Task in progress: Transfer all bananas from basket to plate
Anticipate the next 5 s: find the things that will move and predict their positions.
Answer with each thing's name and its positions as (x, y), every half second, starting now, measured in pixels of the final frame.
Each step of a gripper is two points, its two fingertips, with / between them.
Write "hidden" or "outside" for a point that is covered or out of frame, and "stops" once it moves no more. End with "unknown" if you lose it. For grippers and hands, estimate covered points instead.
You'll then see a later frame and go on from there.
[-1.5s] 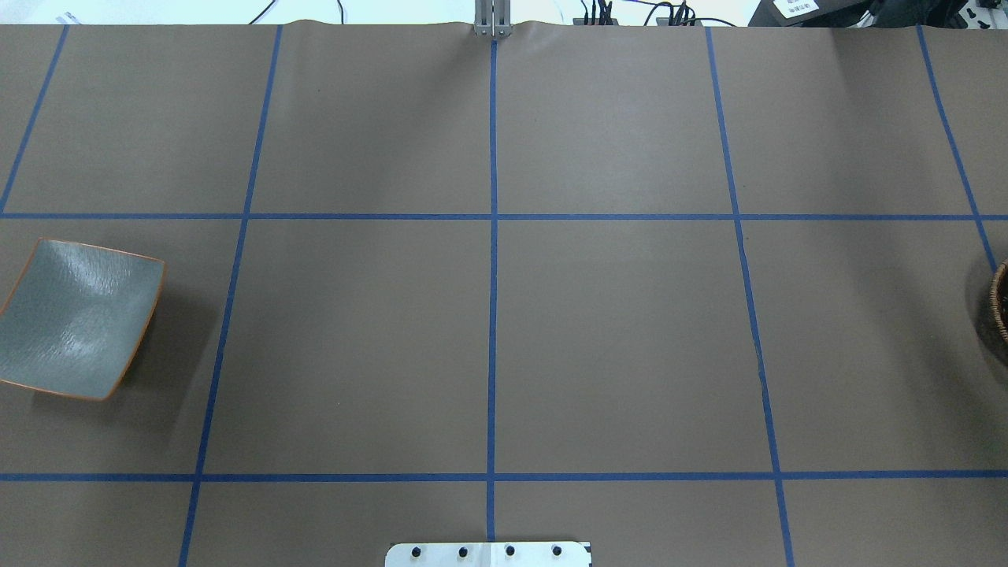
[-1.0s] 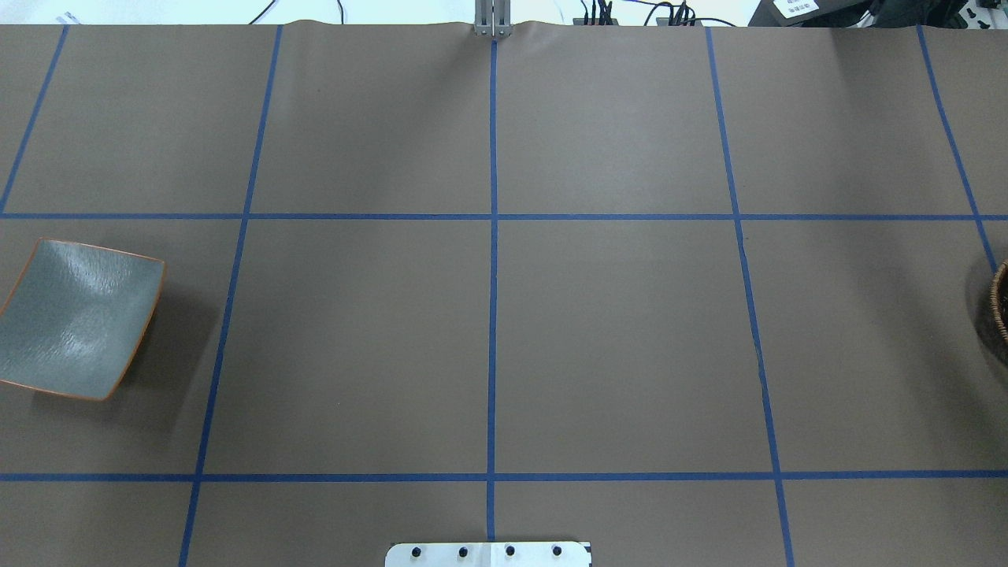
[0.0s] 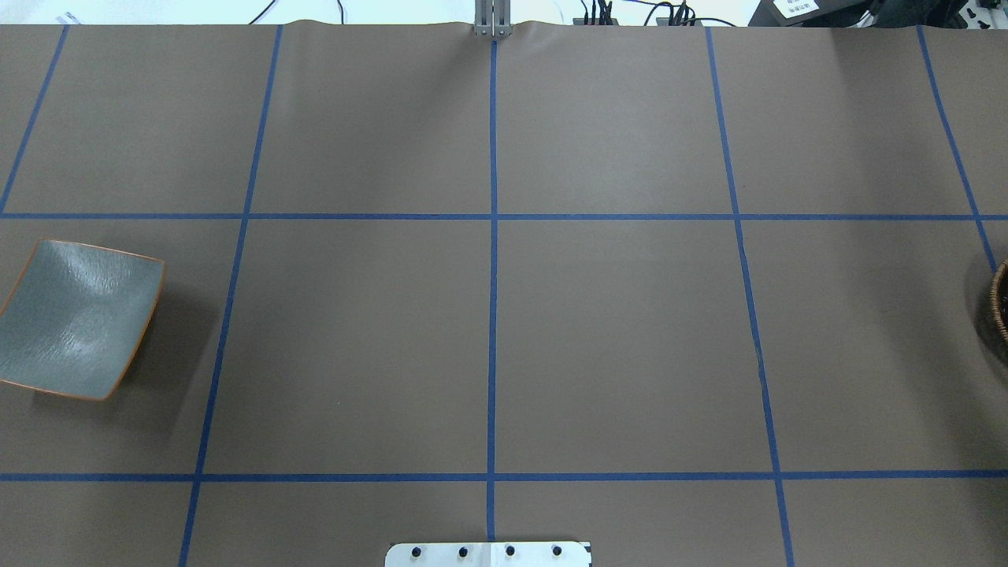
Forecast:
yellow banana: hidden hidden hidden hidden hidden hidden hidden hidden (999, 123) (863, 133) (695, 171)
robot's left gripper: outside outside outside outside outside outside outside outside outside (51, 179)/(109, 173) (205, 189)/(266, 172)
robot's right gripper: outside outside outside outside outside outside outside outside outside (877, 152)/(896, 163) (650, 188)/(670, 202)

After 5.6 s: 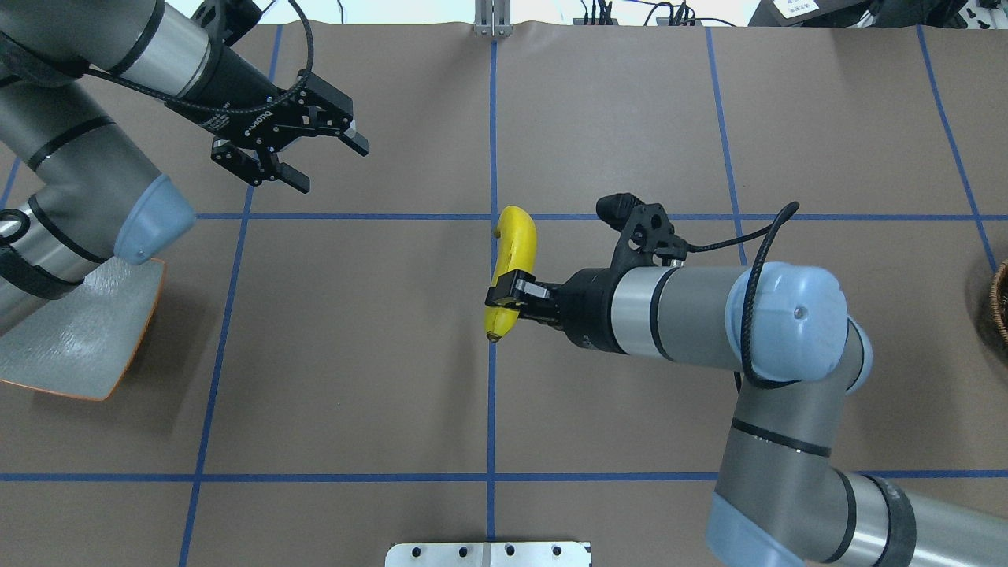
yellow banana: (512, 271) (466, 298) (448, 306) (444, 306) (443, 305) (437, 305) (395, 300) (265, 299) (156, 311) (67, 321) (47, 320)
robot's left gripper: (312, 186)/(366, 153) (350, 203)/(403, 167) (403, 244)/(456, 207) (425, 271)/(478, 235) (442, 273)/(477, 247) (445, 272)/(469, 254) (404, 268)/(427, 251) (276, 261)/(297, 249) (152, 293)/(174, 291) (82, 295)/(106, 298) (65, 290)/(90, 294)
robot's right gripper: (489, 298)/(512, 308) (441, 330)/(466, 339) (426, 337)/(453, 345) (420, 336)/(446, 344) (419, 334)/(446, 341) (426, 320)/(465, 332) (464, 317)/(523, 333) (538, 298)/(593, 316) (564, 284)/(617, 303) stops

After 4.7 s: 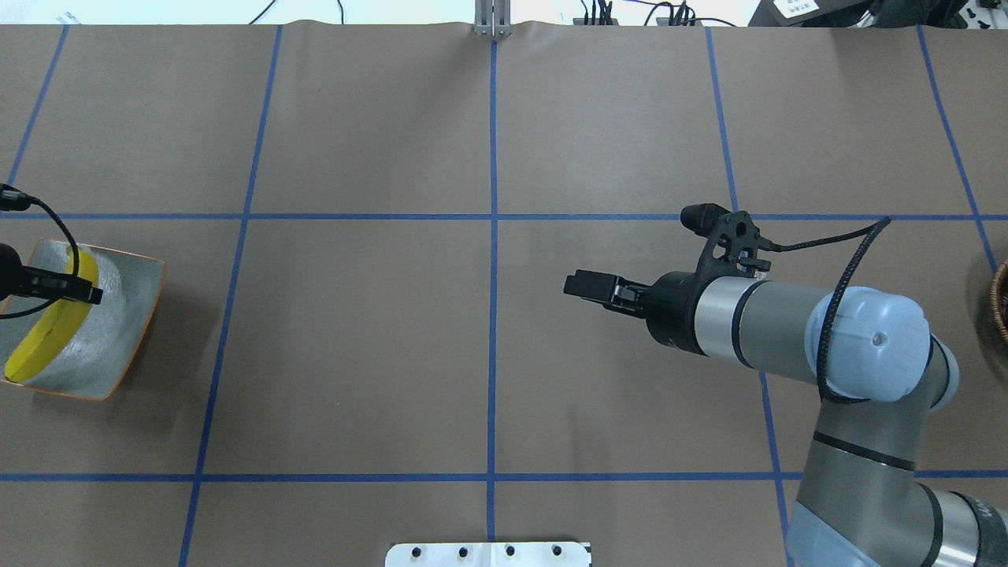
robot's left gripper: (75, 293)/(99, 296) (59, 291)/(85, 294) (49, 292)/(78, 296) (48, 292)/(85, 297) (55, 294)/(93, 299) stops
robot's right gripper: (569, 285)/(622, 304) (570, 286)/(623, 304) (576, 284)/(628, 303) (619, 268)/(671, 286) (757, 230)/(811, 243) (980, 230)/outside outside outside outside outside outside

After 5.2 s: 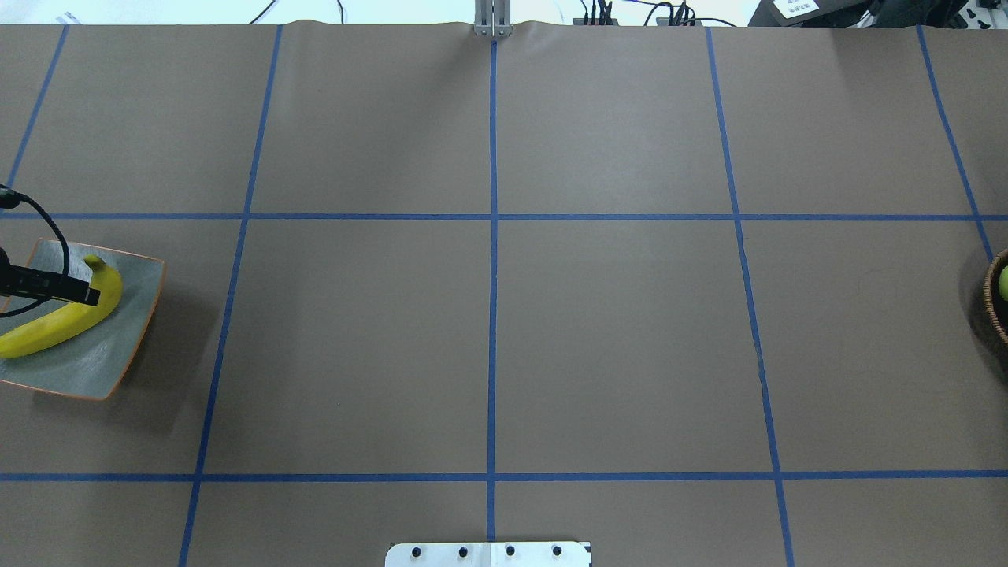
yellow banana: hidden hidden (985, 166) (849, 199) (698, 224) (630, 247) (594, 260) (580, 262) (571, 264) (567, 266) (550, 270)
robot's left gripper: (52, 292)/(96, 298) (63, 288)/(107, 294) (147, 260)/(184, 266) (285, 229)/(324, 231) (410, 242)/(462, 243) (495, 282)/(554, 284) (530, 286)/(592, 287) (538, 283)/(601, 283) (544, 290)/(602, 291) (563, 296)/(590, 296) (554, 297)/(579, 296)
robot's right gripper: outside outside outside (835, 157)/(855, 165) (687, 182)/(710, 192) (609, 210)/(632, 221) (585, 217)/(609, 227) (573, 217)/(597, 227) (567, 218)/(592, 228) (563, 219)/(588, 229) (559, 217)/(613, 238)

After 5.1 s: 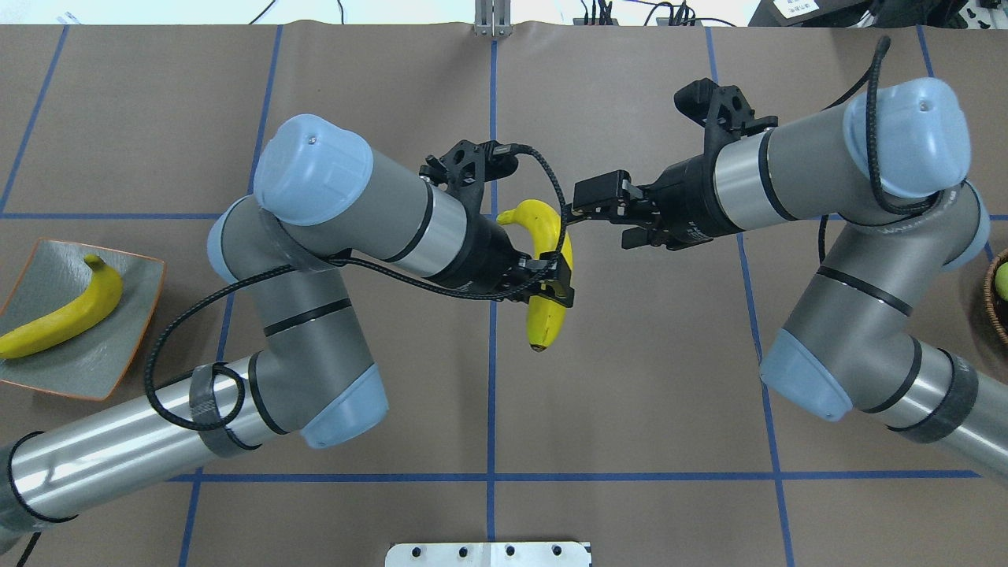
yellow banana: (547, 271) (392, 249) (274, 240) (116, 221) (34, 212) (23, 220) (30, 236) (35, 248) (36, 254) (36, 262) (44, 275)
robot's left gripper: (542, 298)/(567, 297) (388, 277)/(407, 279) (214, 263)/(229, 274) (80, 247)/(92, 263) outside/(13, 270) outside/(2, 271) (0, 267)/(14, 286) (3, 277)/(17, 296) (2, 282)/(16, 301) outside/(13, 308) (4, 293)/(17, 313)
robot's right gripper: (567, 218)/(622, 239) (645, 208)/(695, 232) (686, 216)/(733, 239) (691, 216)/(737, 238) stops

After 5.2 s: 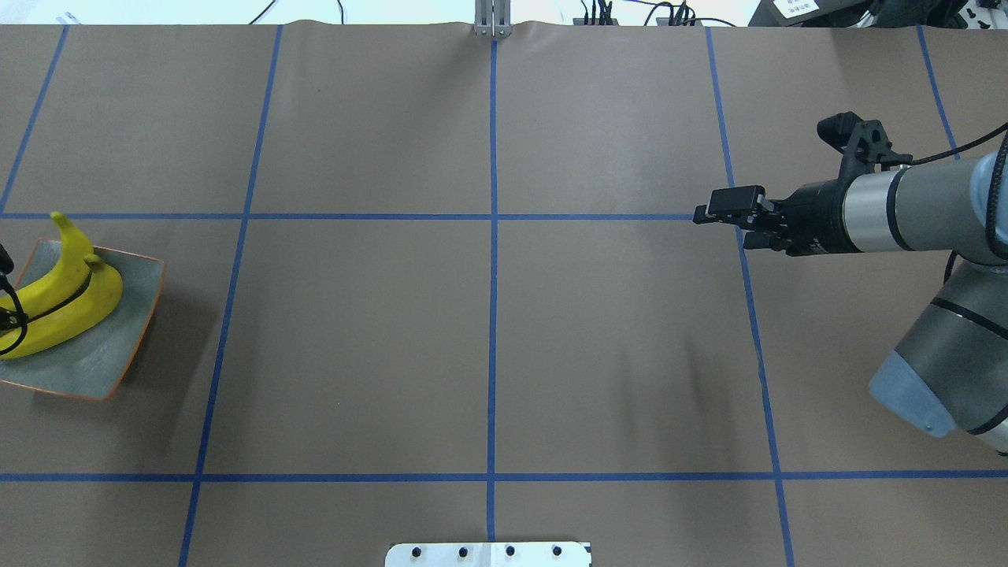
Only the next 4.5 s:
yellow banana: (47, 280) (53, 298) (54, 304) stops
robot's left gripper: (2, 289)/(20, 317) outside/(28, 325) (33, 273)/(63, 321) (81, 276)/(123, 304) (94, 274)/(141, 292) stops
robot's right gripper: (696, 217)/(742, 240) (700, 218)/(746, 241) (722, 213)/(768, 237) (830, 204)/(879, 219) (993, 219)/outside outside outside outside outside outside

